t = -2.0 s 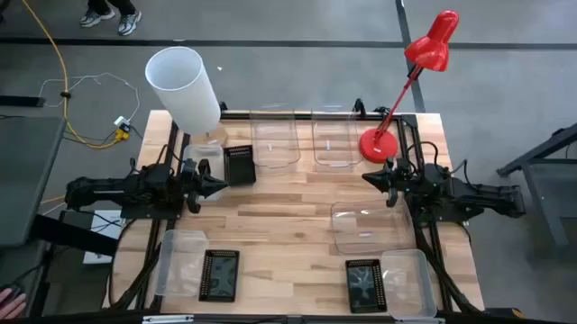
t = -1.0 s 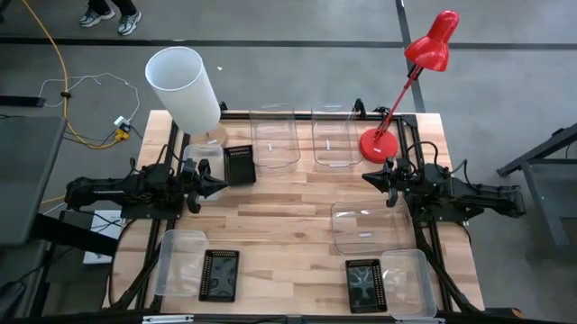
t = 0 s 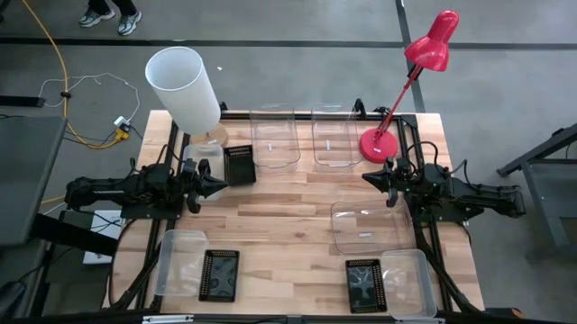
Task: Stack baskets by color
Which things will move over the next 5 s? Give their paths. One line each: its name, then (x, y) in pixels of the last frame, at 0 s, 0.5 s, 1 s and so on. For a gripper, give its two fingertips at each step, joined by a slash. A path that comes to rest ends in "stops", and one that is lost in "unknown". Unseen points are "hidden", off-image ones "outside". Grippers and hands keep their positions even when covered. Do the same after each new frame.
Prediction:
robot's right gripper: (362, 176)/(362, 176) (362, 176)/(362, 176) (362, 175)/(362, 175) (388, 157)/(388, 157) (372, 182)/(372, 182) (303, 201)/(303, 200) (347, 274)/(356, 260) (344, 300)/(359, 289) (339, 294)/(355, 288) (342, 285)/(353, 282) (343, 294)/(343, 293)

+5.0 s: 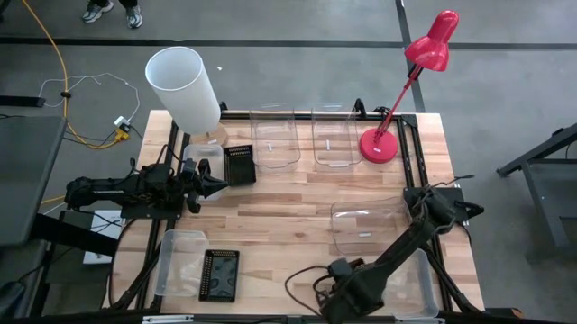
black perforated basket: (361, 287) (335, 252) (309, 217) (301, 182) (301, 175) (300, 179) (296, 188) (295, 192) (294, 194) (292, 192) (283, 182)
robot's left gripper: (228, 185)/(227, 185) (227, 185)/(227, 185) (228, 185)/(227, 185) (220, 166)/(220, 166) (219, 151)/(219, 151) (255, 162)/(257, 170) (273, 183)/(270, 194) (281, 183)/(278, 195) (279, 189)/(275, 200) (278, 197)/(277, 199) (275, 196)/(275, 196)
robot's right gripper: (343, 294)/(343, 293) (305, 301)/(305, 301) (290, 227)/(290, 227) (310, 189)/(310, 189) (309, 182)/(309, 182) (306, 185)/(306, 185) (306, 197)/(306, 197) (305, 199)/(305, 199) (303, 201)/(303, 201) (302, 198)/(302, 198) (309, 188)/(308, 181)

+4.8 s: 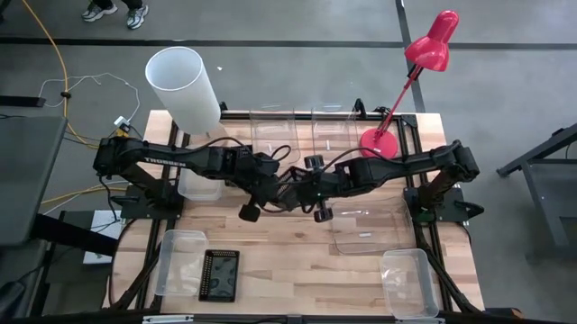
black perforated basket: (290, 188) (272, 174) (244, 162) (223, 153) (229, 155) (232, 159) stops
black perforated basket: (219, 275) (219, 275) (219, 275) (219, 275) (219, 275) (219, 275) (219, 275) (219, 275) (219, 275) (219, 275) (225, 265)
robot's left gripper: (278, 200)/(277, 200) (262, 184)/(262, 184) (230, 160)/(230, 160) (235, 171)/(235, 171) (237, 173)/(237, 173) (239, 174)/(239, 175) (236, 168)/(239, 177) (240, 206)/(241, 219) (227, 246)/(225, 260) (226, 246)/(225, 259) (226, 251)/(226, 257)
robot's right gripper: (302, 192)/(302, 190) (320, 175)/(321, 159) (335, 171)/(339, 156) (332, 169)/(337, 155) (331, 169)/(336, 154) stops

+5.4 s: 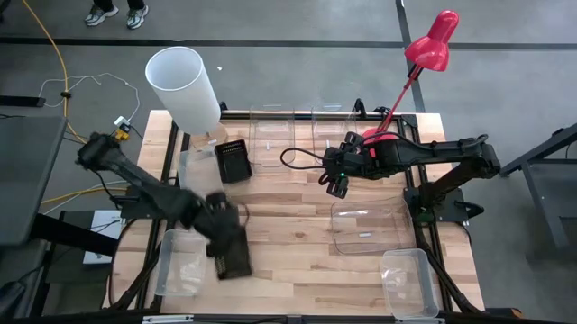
black perforated basket: (232, 254) (226, 172) (231, 161) stops
robot's left gripper: (232, 227)/(232, 227) (223, 148)/(223, 148) (236, 135)/(236, 135) (231, 136)/(231, 136) (230, 140)/(230, 140) (230, 140)/(230, 141) (229, 136)/(231, 145) (241, 132)/(246, 143) (270, 149)/(275, 159) (252, 172)/(255, 182) (246, 173)/(250, 184)

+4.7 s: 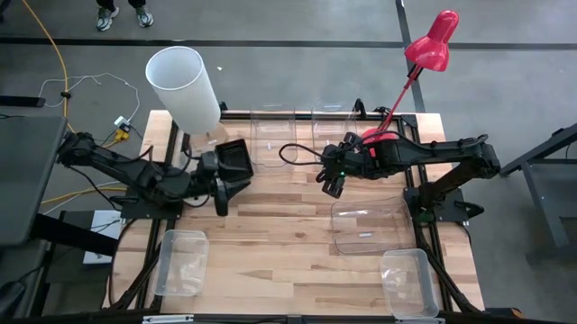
translucent plastic container: (200, 176) (200, 176) (200, 176) (200, 176) (200, 177) (199, 178) (193, 177) (191, 198) (163, 232) (175, 254) (177, 251)
robot's left gripper: (246, 171)/(250, 182) (239, 179)/(243, 189) (206, 188)/(212, 196) (209, 189)/(215, 198) (208, 190)/(212, 200) (210, 200)/(210, 201) (207, 196)/(207, 196) (197, 215)/(197, 215) (161, 263)/(161, 263) (165, 289)/(165, 289) (167, 285)/(167, 285)

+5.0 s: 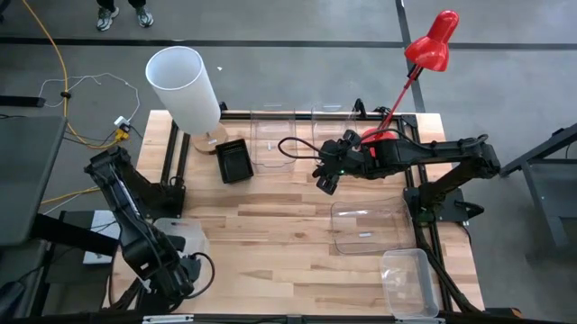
translucent plastic container: (177, 251) (180, 248) (184, 242) (188, 235) (189, 234) (191, 237) (191, 237) (191, 235) (191, 227) (192, 221) (194, 222)
translucent plastic container: (184, 262) (185, 254) (188, 247) (190, 240) (191, 238) (191, 238) (191, 238) (191, 237) (192, 231) (194, 225) (194, 223)
robot's left gripper: (167, 285)/(167, 285) (173, 281)/(173, 281) (178, 274)/(178, 274) (185, 267)/(185, 267) (189, 262)/(189, 264) (187, 256)/(186, 265) (190, 252)/(188, 266) (193, 252)/(191, 264) (191, 256)/(191, 256) (195, 249)/(195, 249) (194, 247)/(193, 254)

